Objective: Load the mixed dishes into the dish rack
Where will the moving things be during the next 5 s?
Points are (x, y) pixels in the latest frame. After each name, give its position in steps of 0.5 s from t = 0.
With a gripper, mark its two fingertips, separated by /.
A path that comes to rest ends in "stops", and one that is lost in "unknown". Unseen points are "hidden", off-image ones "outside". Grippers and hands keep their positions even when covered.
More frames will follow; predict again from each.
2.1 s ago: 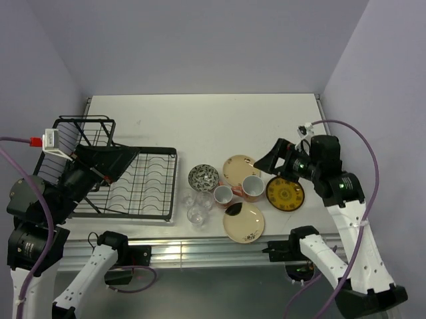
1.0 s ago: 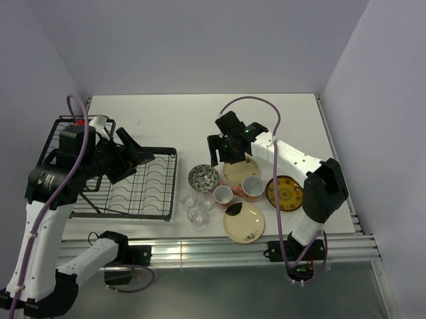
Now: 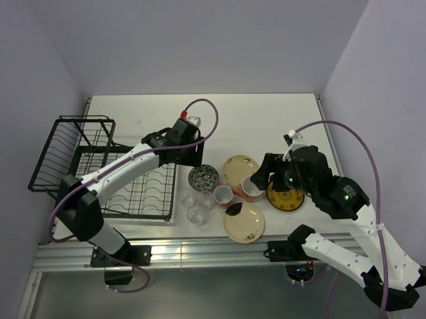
pink bowl with leaf-patterned interior: (204, 178) (204, 178) (204, 178) (206, 174) (203, 155) (206, 149) (202, 149) (202, 146) stops
robot's left gripper: (184, 161)/(200, 163) (191, 164)/(201, 167) (193, 169)/(200, 172) (196, 174)/(196, 174) (194, 144)/(194, 144) (200, 143)/(201, 143) (196, 144)/(196, 144) (195, 141)/(195, 141) (197, 138)/(197, 139) (196, 137)/(196, 137) (192, 135)/(197, 137)
robot's right gripper: (251, 177)/(269, 177) (256, 180)/(275, 180) (257, 181)/(276, 180) (257, 180)/(276, 179) (242, 175)/(262, 173) (222, 167)/(233, 161) (217, 158)/(225, 152) (212, 151)/(219, 146) (211, 146)/(218, 142) stops

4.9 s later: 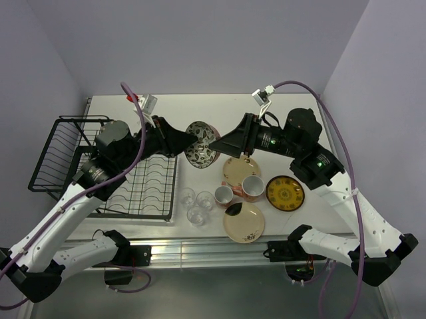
pink bowl with leaf-patterned interior: (202, 145) (203, 148) (196, 148) (175, 149) (154, 151) (152, 154) stops
robot's left gripper: (193, 136)/(196, 137) (183, 133)/(194, 136) (148, 123)/(159, 124) (135, 123)/(146, 125) (127, 125)/(137, 128) (135, 129)/(146, 132) (140, 128)/(150, 132) stops
robot's right gripper: (210, 144)/(216, 141) (210, 147)/(217, 145) (197, 147)/(208, 144) (164, 149)/(175, 141) (149, 155)/(158, 144) (154, 160)/(160, 146) (156, 165)/(159, 150) stops

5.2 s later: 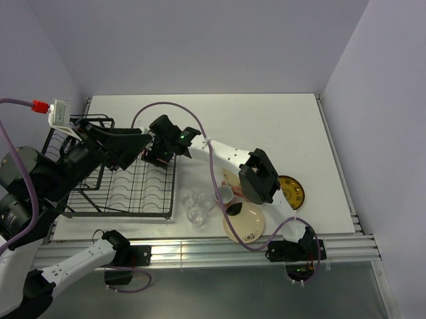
pink bowl with leaf-patterned interior: (151, 157) (150, 161) (148, 165) (147, 169) (148, 171) (150, 173) (152, 174) (152, 174) (152, 174) (139, 169) (134, 166)
robot's left gripper: (141, 129)/(151, 133) (141, 129)/(151, 134) (140, 130)/(150, 135) (140, 131)/(149, 136) (139, 129)/(149, 134) (137, 127)/(147, 131) (134, 115)/(134, 115) (139, 117)/(139, 117) (143, 120)/(143, 120) (141, 121)/(141, 121) (152, 118)/(152, 118)
robot's right gripper: (156, 165)/(160, 150) (151, 169)/(155, 152) (150, 170)/(154, 152) (148, 176)/(152, 159) (147, 185)/(151, 166) (144, 181)/(151, 164) (159, 171)/(159, 171) (163, 170)/(163, 170) (164, 170)/(164, 170) (136, 175)/(136, 175) (144, 163)/(144, 163)

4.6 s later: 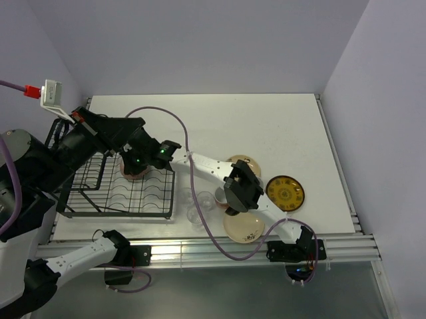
pink bowl with leaf-patterned interior: (134, 167) (134, 166) (134, 166) (130, 168) (124, 168) (118, 169) stops
robot's left gripper: (144, 118)/(144, 118) (153, 119)/(153, 119) (153, 121)/(153, 121) (151, 125)/(151, 125) (152, 126)/(152, 126) (153, 127)/(153, 127) (181, 125)/(181, 125) (216, 175)/(223, 176) (219, 187)/(226, 189) (217, 191)/(224, 194) (214, 189)/(223, 192)
robot's right gripper: (126, 173)/(126, 173) (154, 162)/(154, 162) (134, 160)/(134, 160) (144, 170)/(144, 170) (140, 161)/(140, 161) (123, 173)/(123, 173) (201, 127)/(202, 127) (263, 150)/(273, 153) (270, 169)/(280, 172) (276, 172)/(286, 174) (277, 173)/(287, 176)

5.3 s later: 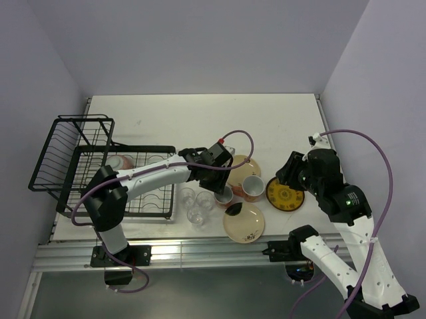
pink patterned mug: (224, 195) (223, 194) (222, 189) (221, 161) (204, 134) (199, 121) (192, 114) (188, 113) (180, 111) (175, 113) (171, 117)
robot's left gripper: (213, 190)/(221, 193) (215, 191)/(215, 191) (214, 188)/(214, 188) (212, 160)/(212, 160) (190, 138)/(190, 138) (181, 120)/(181, 120) (179, 118)/(179, 118) (174, 118)/(174, 118) (168, 117)/(168, 117) (165, 120)/(165, 120) (159, 125)/(161, 123)
robot's right gripper: (277, 173)/(287, 175) (278, 174)/(288, 176) (278, 175)/(288, 177) (258, 166)/(270, 171) (233, 130)/(233, 146) (219, 108)/(214, 125) (208, 92)/(202, 109) (202, 97)/(196, 112) (194, 97)/(189, 109) (184, 96)/(179, 110) (177, 102)/(173, 114)

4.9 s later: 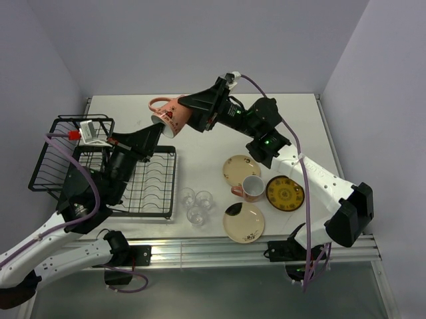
pink patterned mug: (172, 116) (168, 122) (156, 134) (151, 145) (152, 156) (147, 160) (143, 162) (143, 162) (143, 162) (138, 160) (133, 159)
robot's left gripper: (162, 122)/(162, 122) (147, 138)/(159, 129) (111, 137)/(119, 129) (115, 134)/(129, 129) (117, 141)/(130, 138) (122, 145)/(136, 143) (122, 146)/(136, 143) (125, 144)/(140, 142) (126, 143)/(141, 141) (126, 143)/(141, 140) (130, 141)/(146, 138)
robot's right gripper: (178, 101)/(174, 113) (175, 107)/(172, 118) (158, 118)/(165, 123) (140, 149)/(152, 145) (146, 155)/(159, 149) (136, 155)/(148, 148) (133, 161)/(149, 153) (139, 169)/(158, 158) (153, 166)/(153, 166) (145, 161)/(145, 161) (132, 162)/(132, 162)

